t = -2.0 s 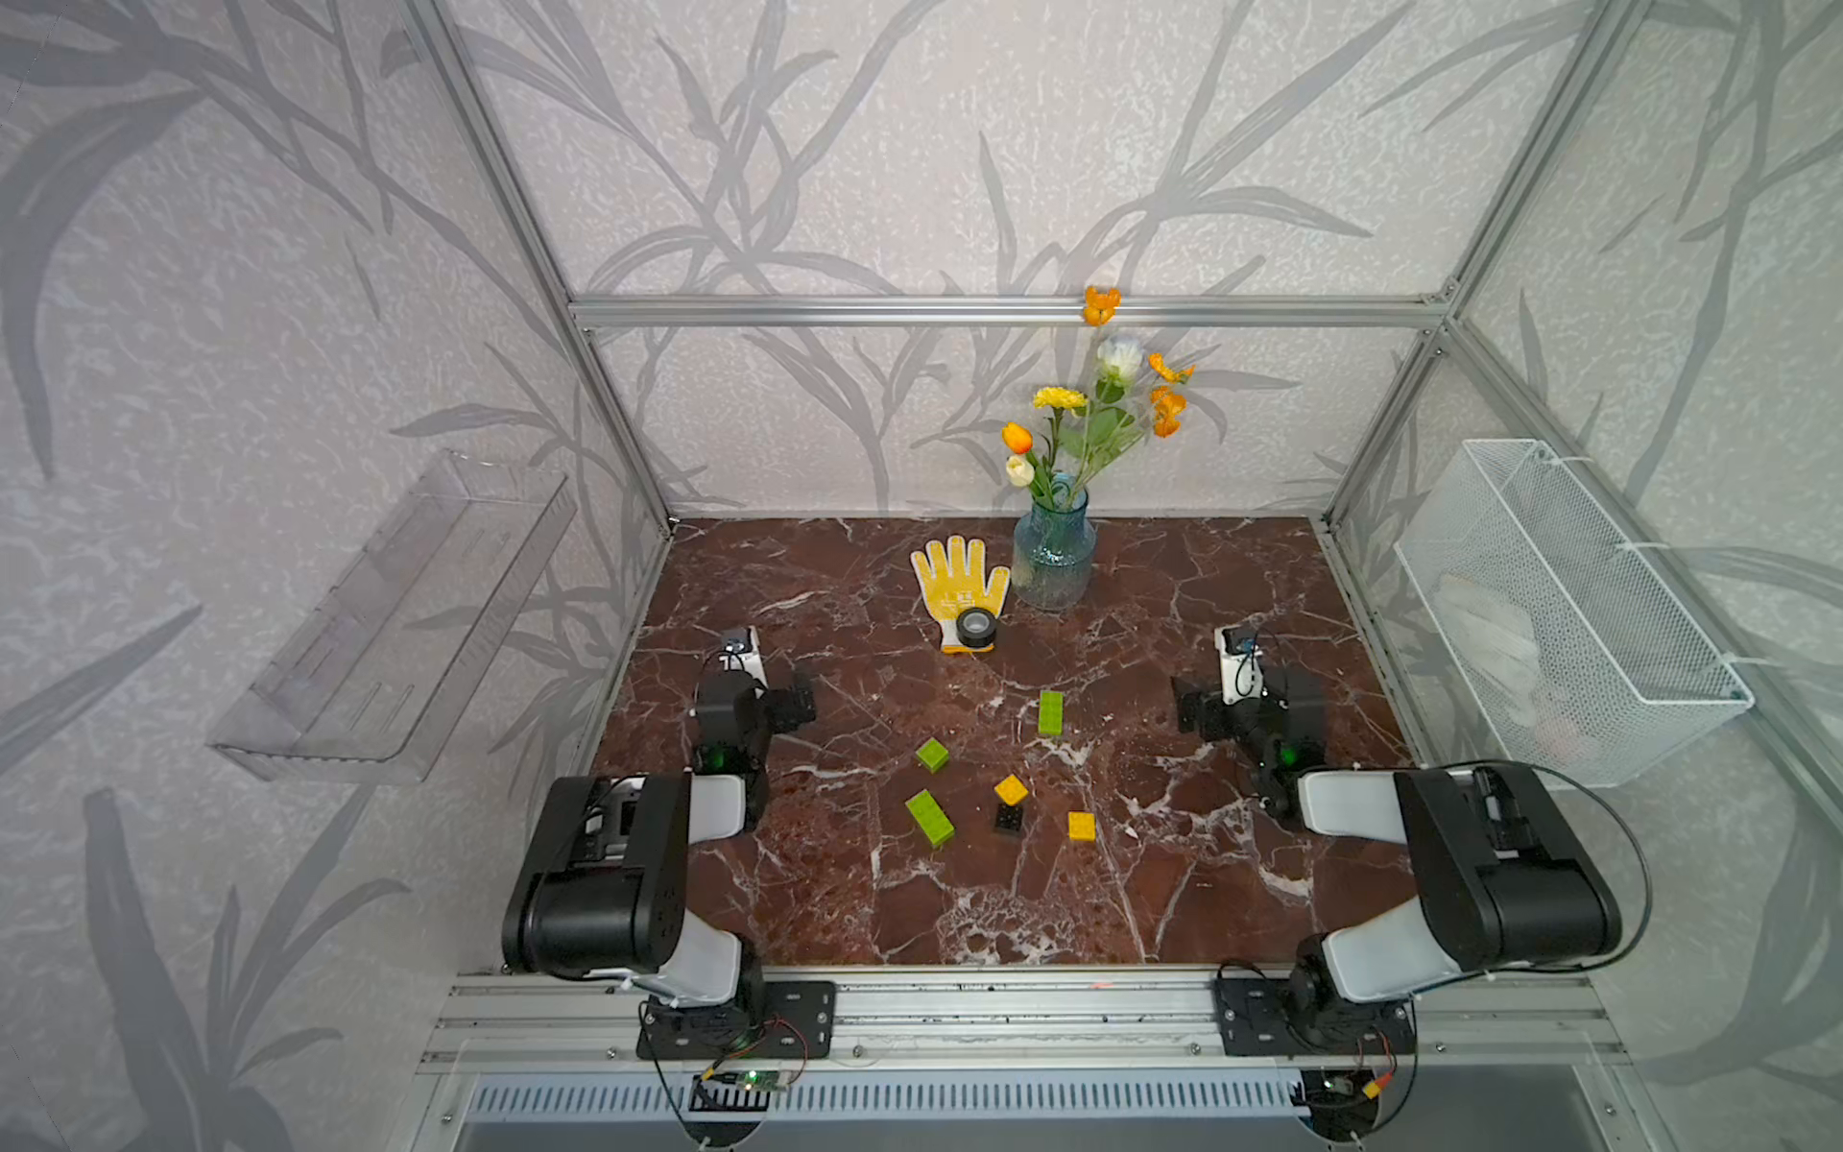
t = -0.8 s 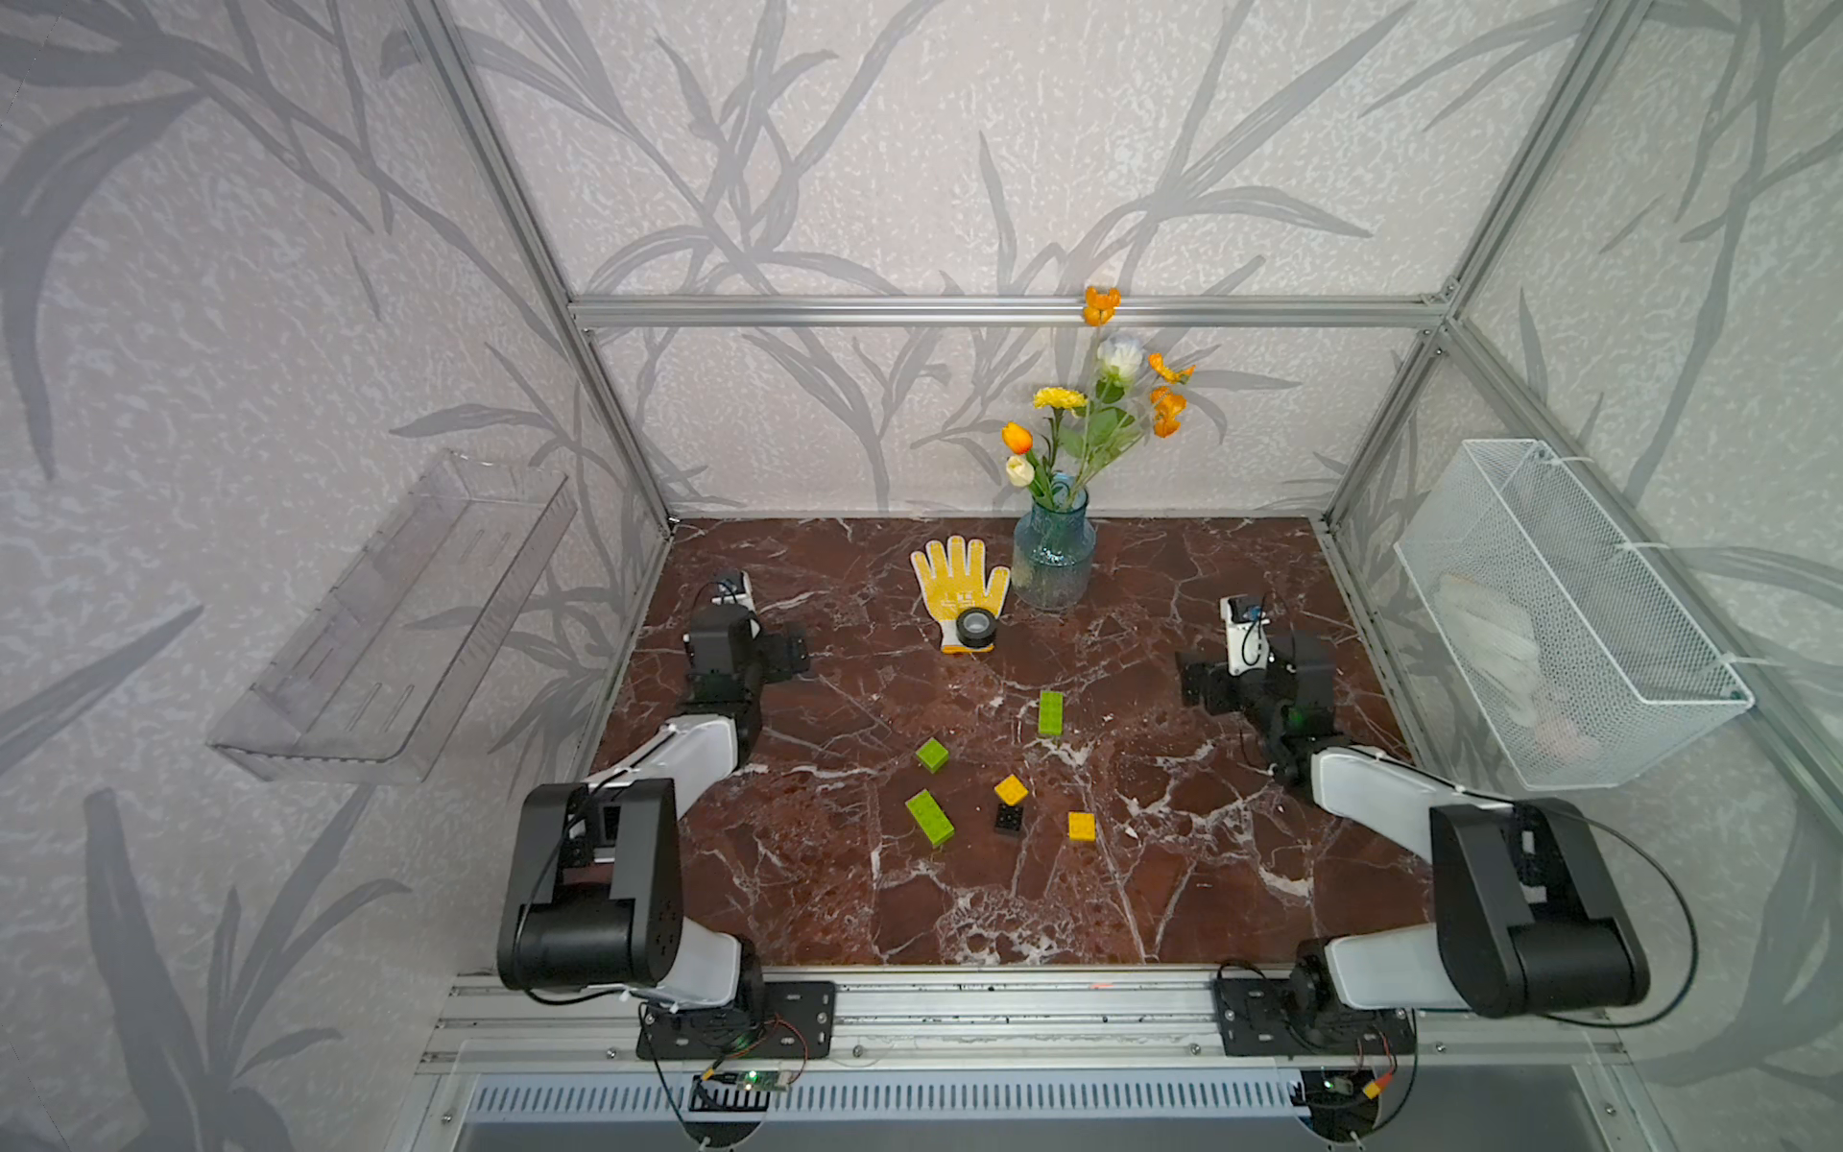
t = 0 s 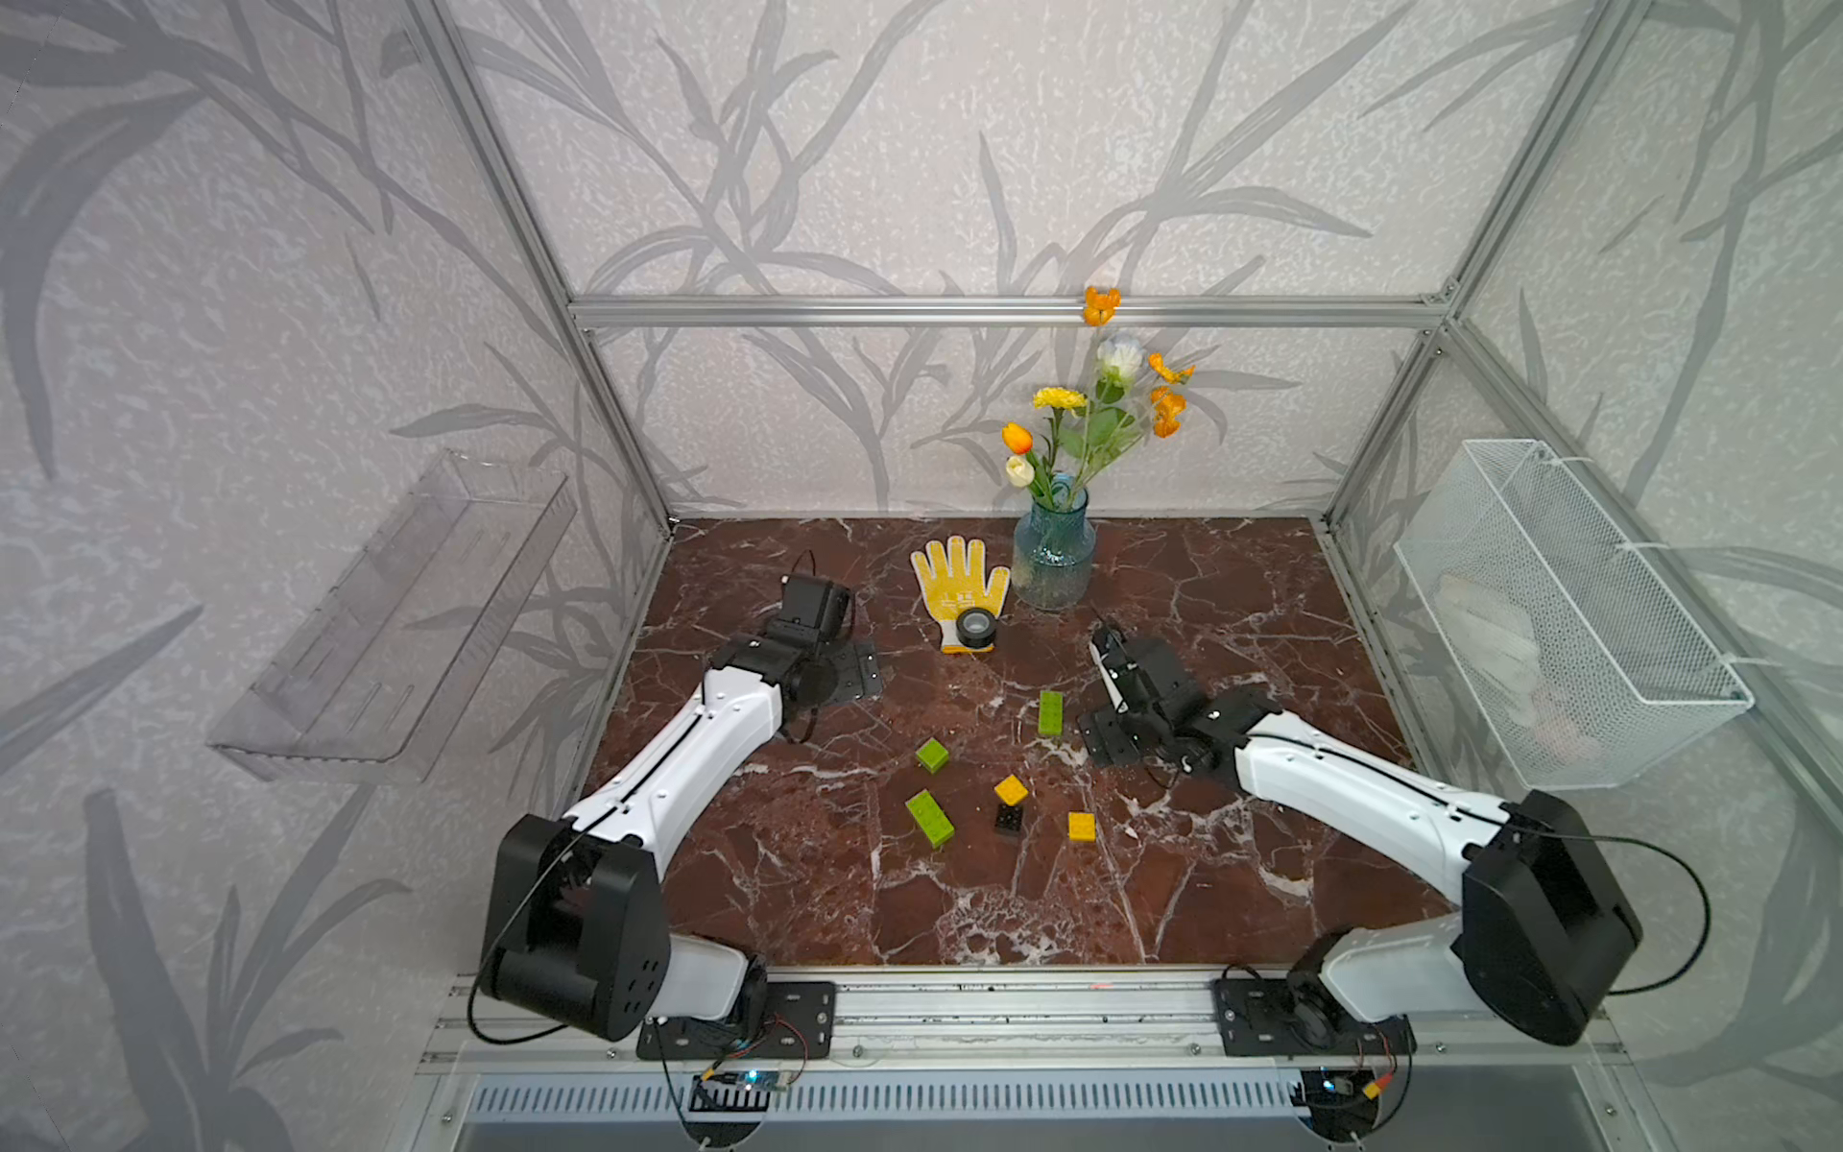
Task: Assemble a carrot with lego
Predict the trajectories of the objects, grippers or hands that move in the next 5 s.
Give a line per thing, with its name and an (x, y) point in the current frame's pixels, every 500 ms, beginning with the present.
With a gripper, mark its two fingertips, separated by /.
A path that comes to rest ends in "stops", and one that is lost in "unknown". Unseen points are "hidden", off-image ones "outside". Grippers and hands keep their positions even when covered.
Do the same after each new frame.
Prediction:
robot's left gripper: (791, 690)/(863, 671) (784, 734)/(856, 709) (784, 747)/(856, 720) (797, 751)/(867, 725) (805, 751)/(875, 726) (810, 754)/(880, 730) (816, 754)/(885, 731) (826, 755)/(894, 734) (861, 748)/(924, 730) (879, 744)/(944, 728) (810, 731)/(877, 704)
robot's right gripper: (1084, 729)/(1146, 704) (1025, 709)/(1081, 701) (1015, 718)/(1068, 707) (1021, 785)/(1066, 761) (981, 769)/(1023, 742) (1020, 748)/(1062, 725) (1028, 716)/(1073, 704) (1034, 723)/(1058, 716) (1041, 735)/(1063, 726) (1017, 761)/(1063, 732) (950, 807)/(989, 769)

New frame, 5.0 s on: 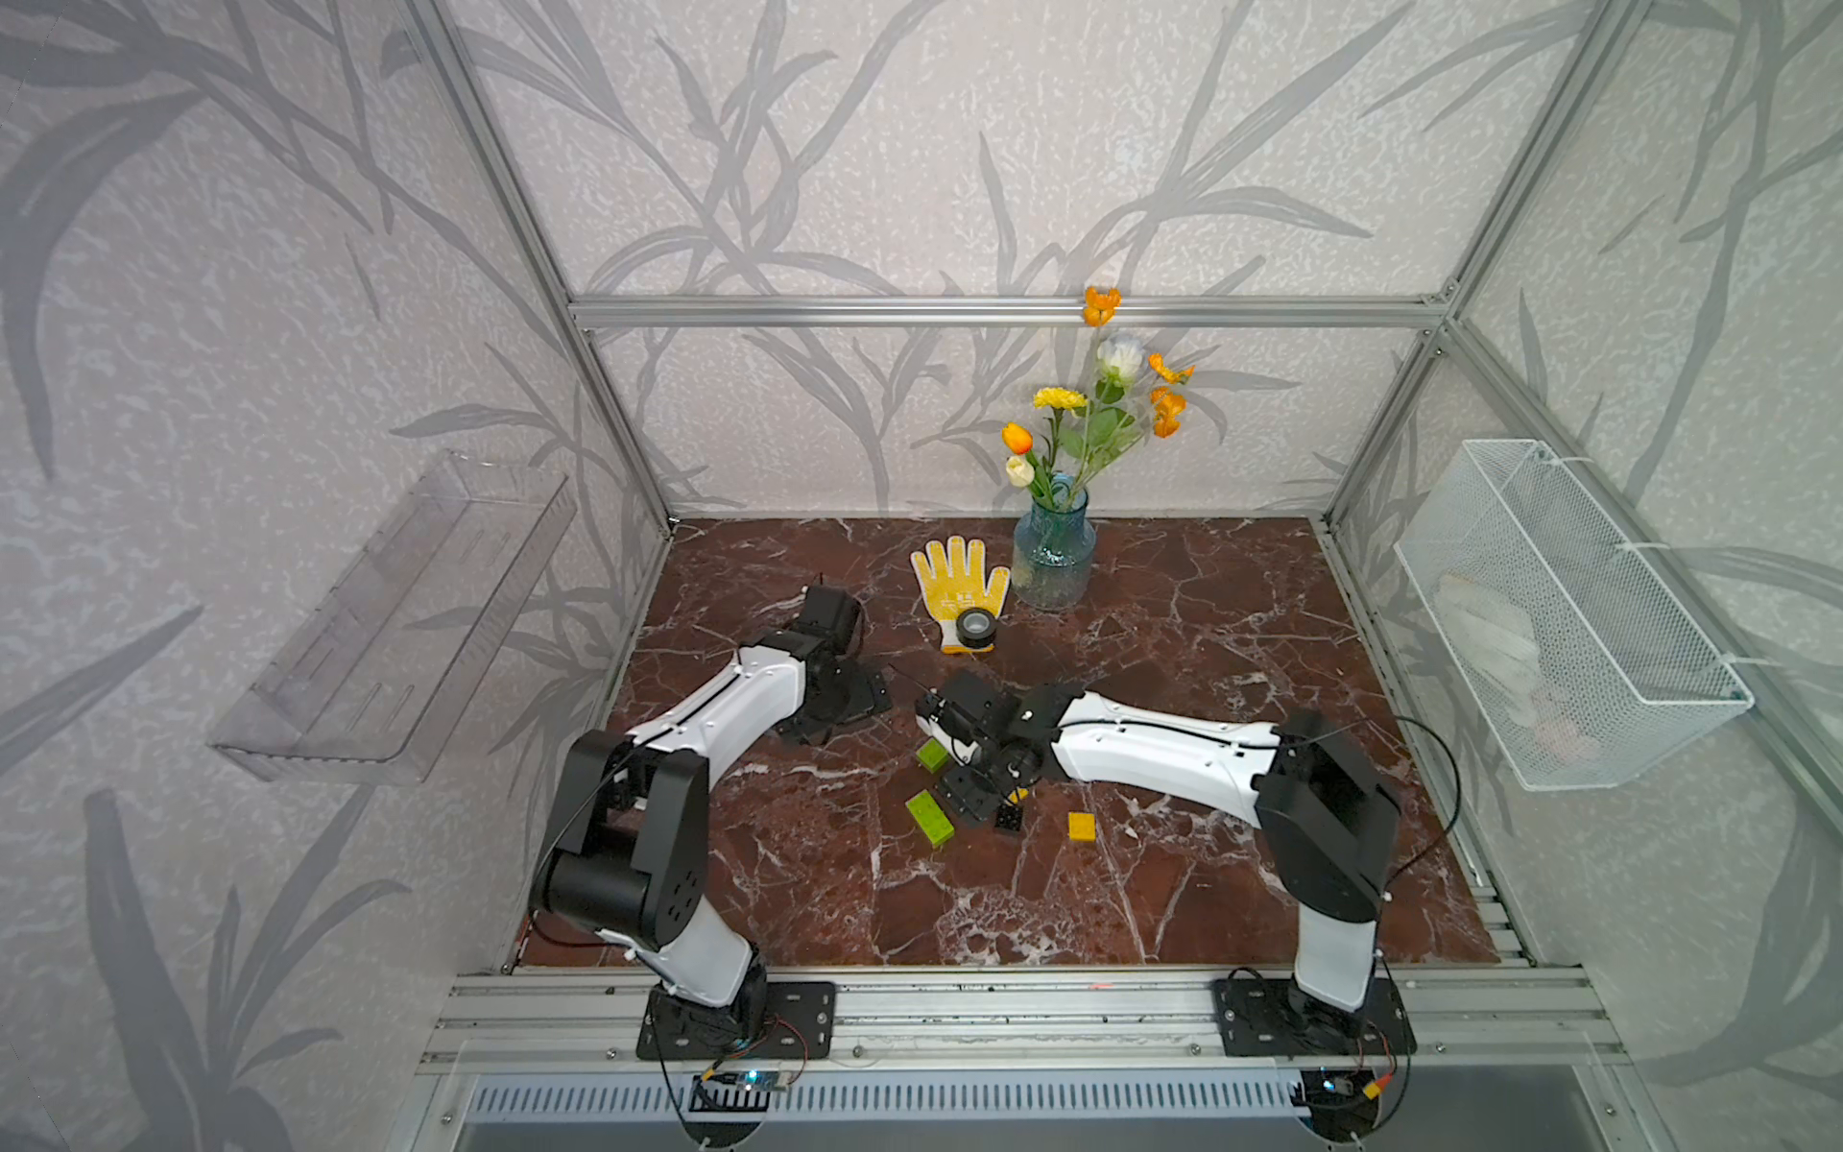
robot's right gripper: (950, 807)/(989, 769) (914, 826)/(945, 793) (925, 829)/(945, 807) (944, 764)/(960, 746) (935, 731)/(952, 714) (935, 751)/(951, 733) stops

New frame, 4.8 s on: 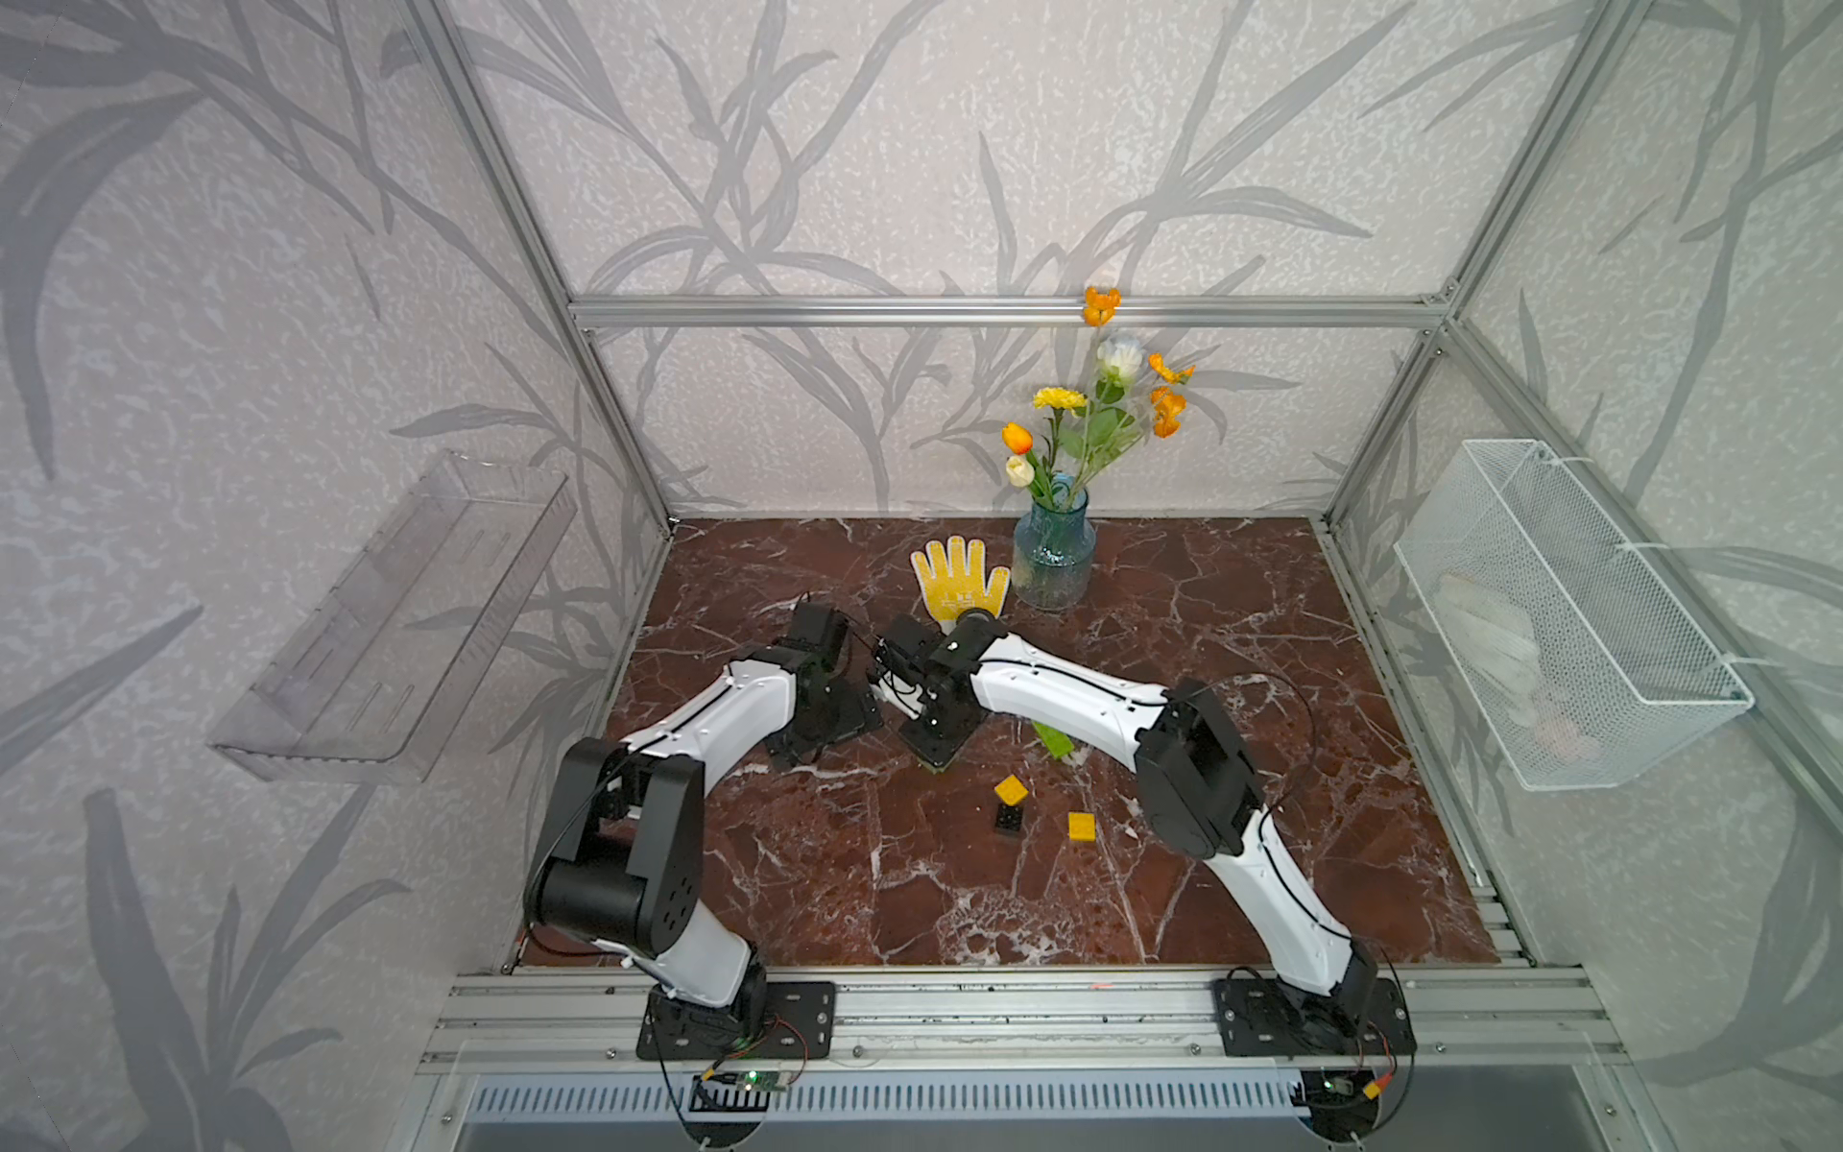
small green lego brick: (933, 755) (942, 760) (951, 766) (959, 773) (967, 780) stops
robot's right gripper: (927, 760)/(942, 742) (937, 762)/(952, 744) (954, 772)/(969, 754) (967, 780)/(982, 762) (969, 775)/(984, 759) (969, 779)/(984, 761) stops

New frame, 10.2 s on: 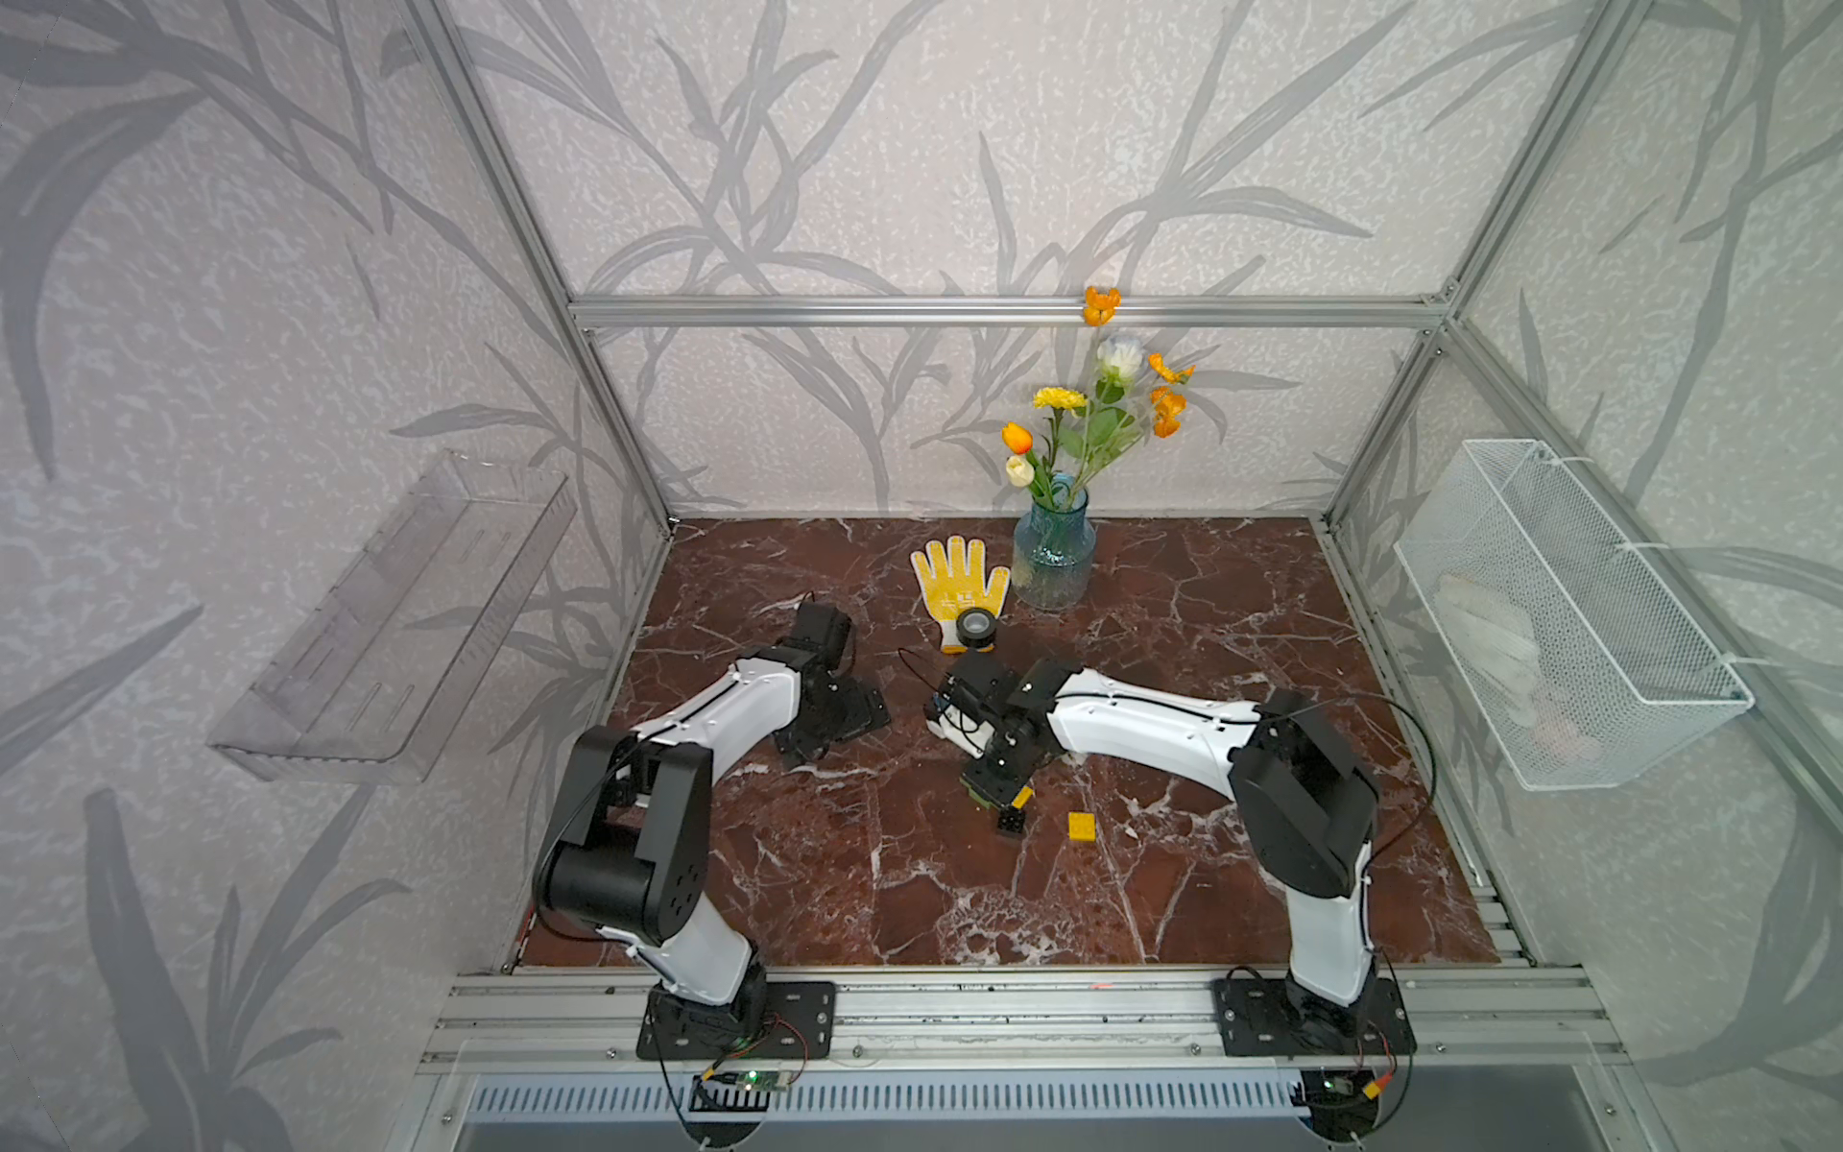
robot's right gripper: (982, 797)/(997, 778) (979, 793)/(994, 775) (980, 795)/(994, 776) (974, 796)/(989, 779) (967, 794)/(982, 776) (962, 814)/(996, 773) (994, 829)/(1024, 786) stops

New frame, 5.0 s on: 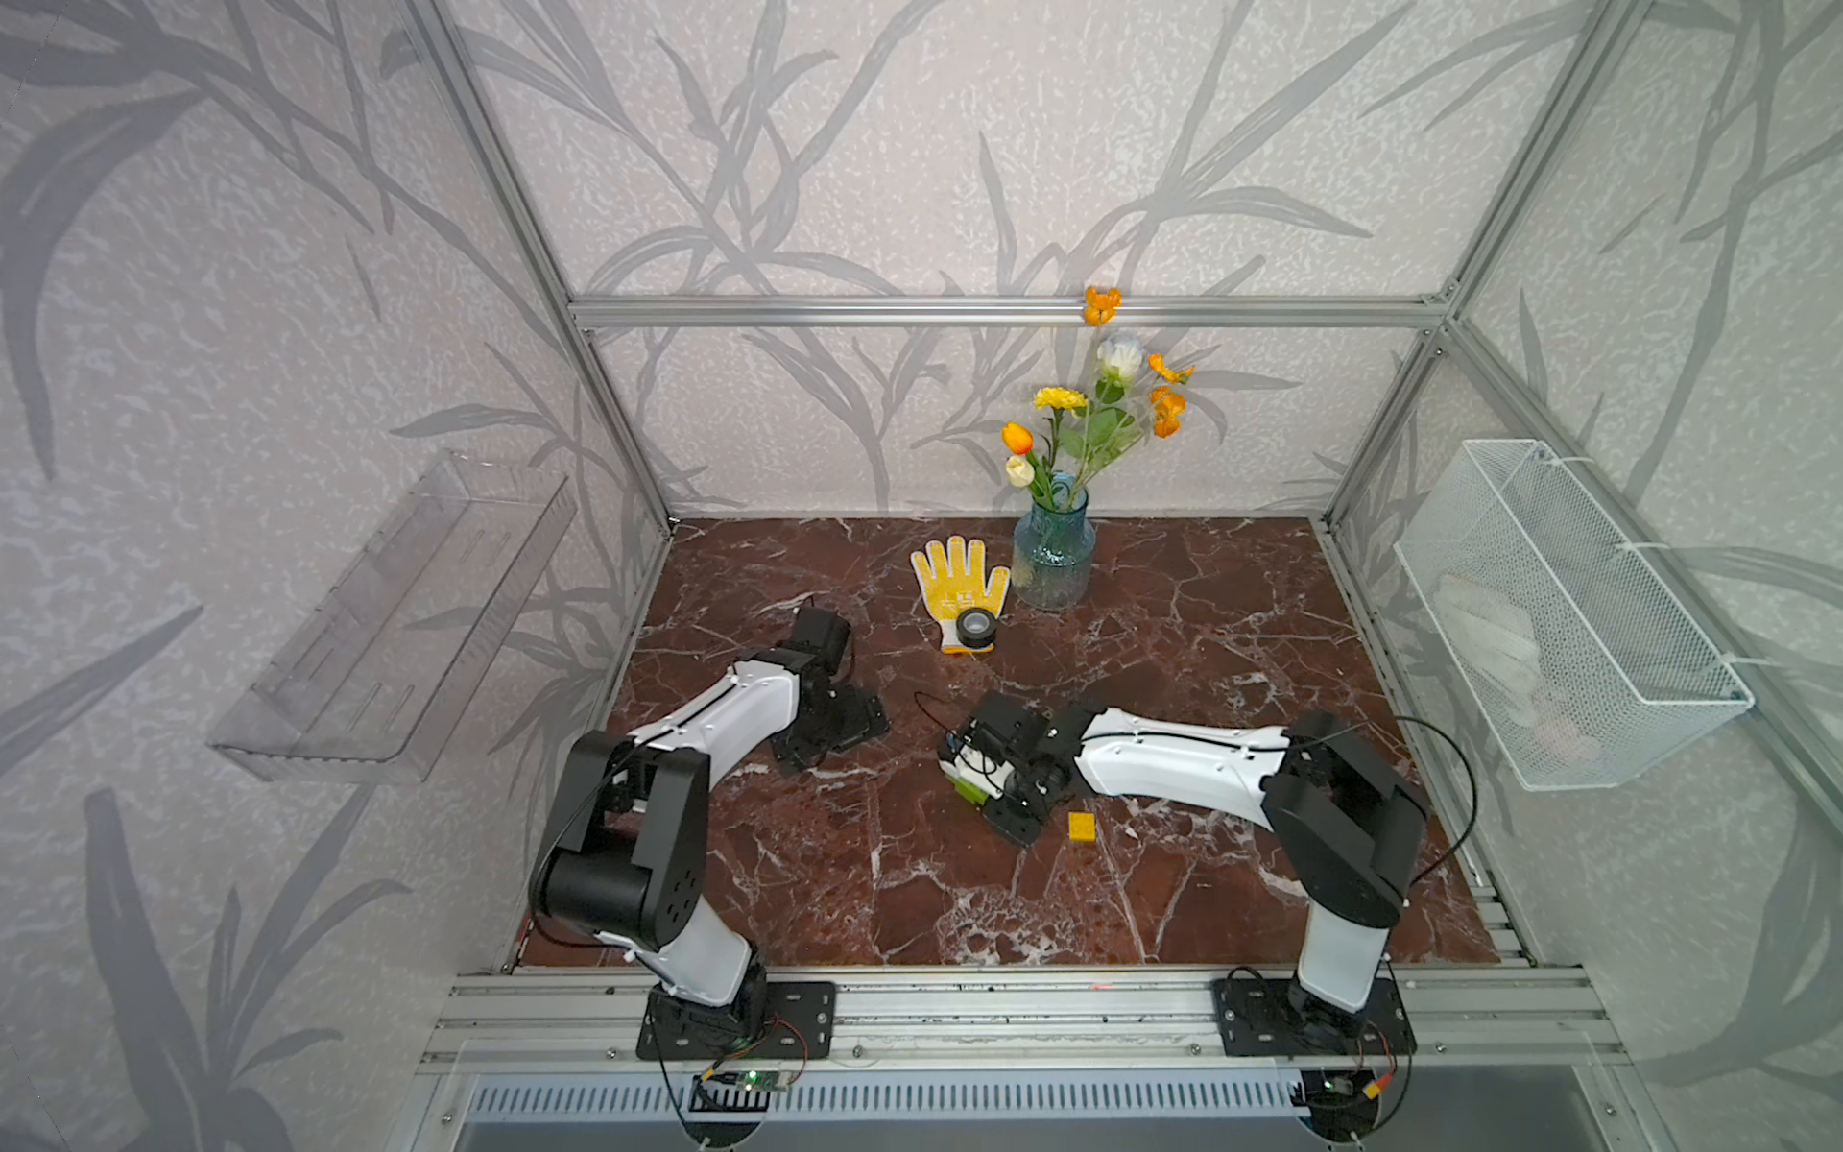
robot's right gripper: (998, 832)/(1013, 809) (1010, 833)/(1023, 813) (1017, 841)/(1032, 820) (1024, 861)/(1049, 827) (1026, 863)/(1048, 833) (1028, 864)/(1047, 838) (1028, 850)/(1045, 827) (977, 789)/(994, 766) (975, 786)/(991, 764) (966, 773)/(983, 752) (958, 766)/(975, 746)

